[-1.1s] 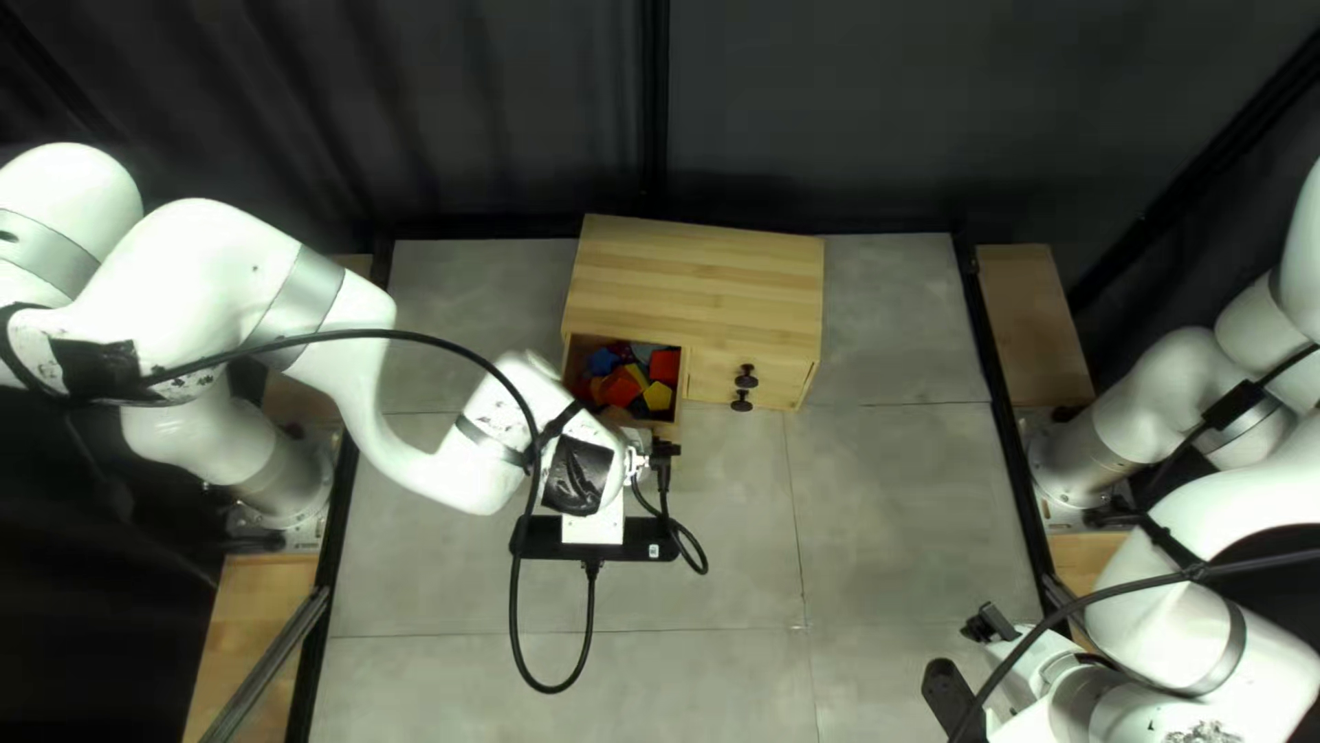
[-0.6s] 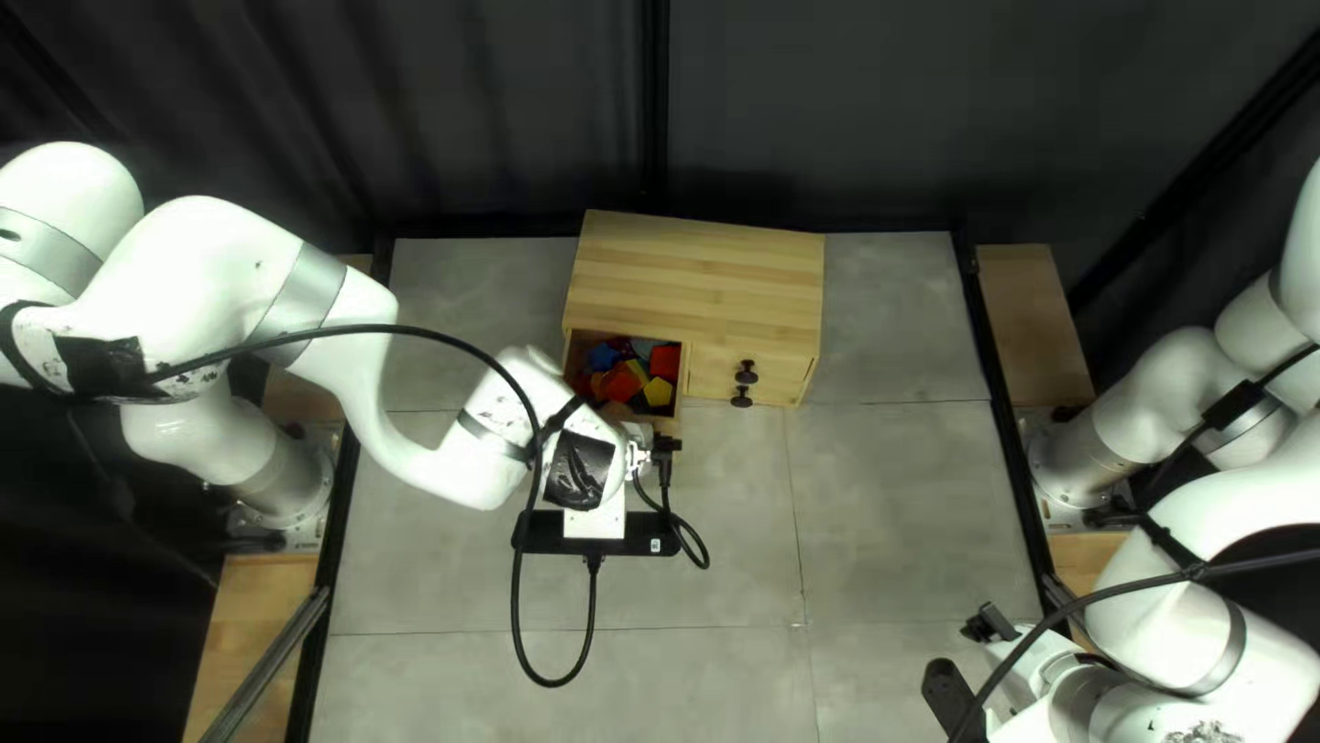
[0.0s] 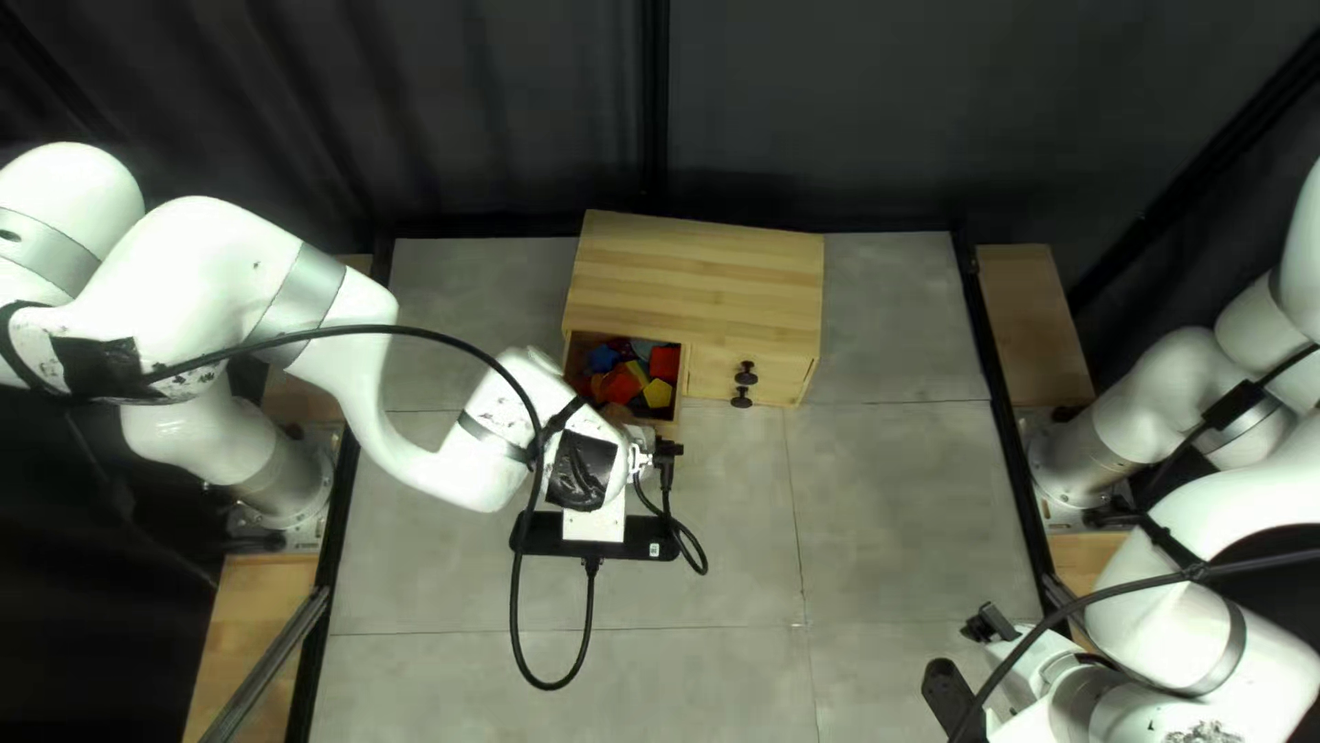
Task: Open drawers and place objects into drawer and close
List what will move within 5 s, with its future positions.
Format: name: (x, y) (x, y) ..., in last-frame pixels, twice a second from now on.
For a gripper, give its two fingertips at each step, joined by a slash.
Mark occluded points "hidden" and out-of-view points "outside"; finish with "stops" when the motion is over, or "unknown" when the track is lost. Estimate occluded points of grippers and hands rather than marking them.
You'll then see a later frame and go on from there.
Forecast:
wooden drawer with black bar handle: (623, 388) (623, 386) (623, 385) (623, 385) (623, 386) (623, 384) (625, 373) (625, 369) (626, 361) (627, 354) (627, 346)
left gripper: (610, 460)/(625, 462) (610, 457)/(624, 459) (609, 453)/(623, 455) (611, 459)/(625, 461) (615, 467)/(630, 469) (619, 457)/(633, 459) (621, 448)/(635, 450) (619, 443)/(633, 445) (617, 433)/(631, 435) (615, 424)/(629, 426) (613, 416)/(627, 418)

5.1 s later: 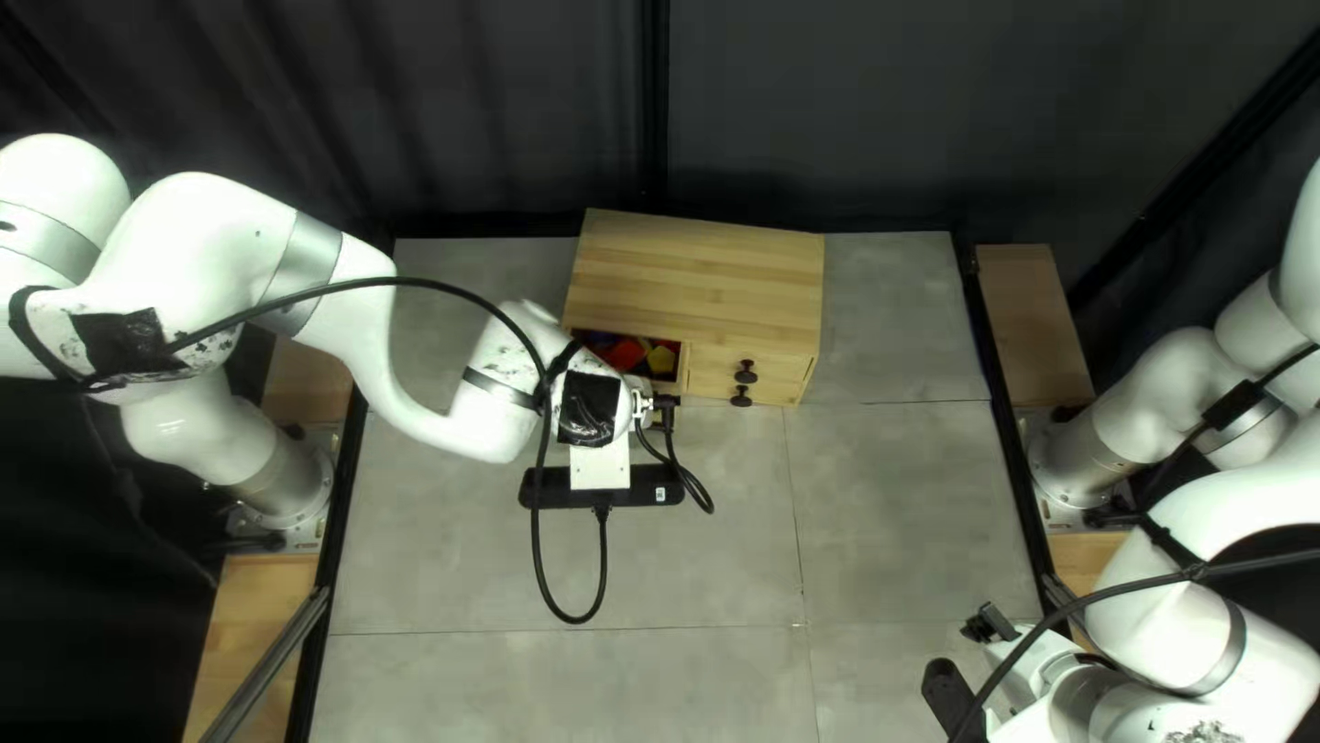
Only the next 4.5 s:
wooden drawer with black bar handle: (627, 345) (629, 338) (630, 329) (632, 319) (633, 310) stops
left gripper: (613, 415)/(627, 417) (610, 406)/(625, 408) (614, 397)/(628, 399) (618, 386)/(633, 388) (622, 376)/(637, 378) (624, 376)/(638, 378) (617, 390)/(631, 391) (601, 407)/(615, 404) (548, 452)/(561, 445) (507, 487)/(520, 479)

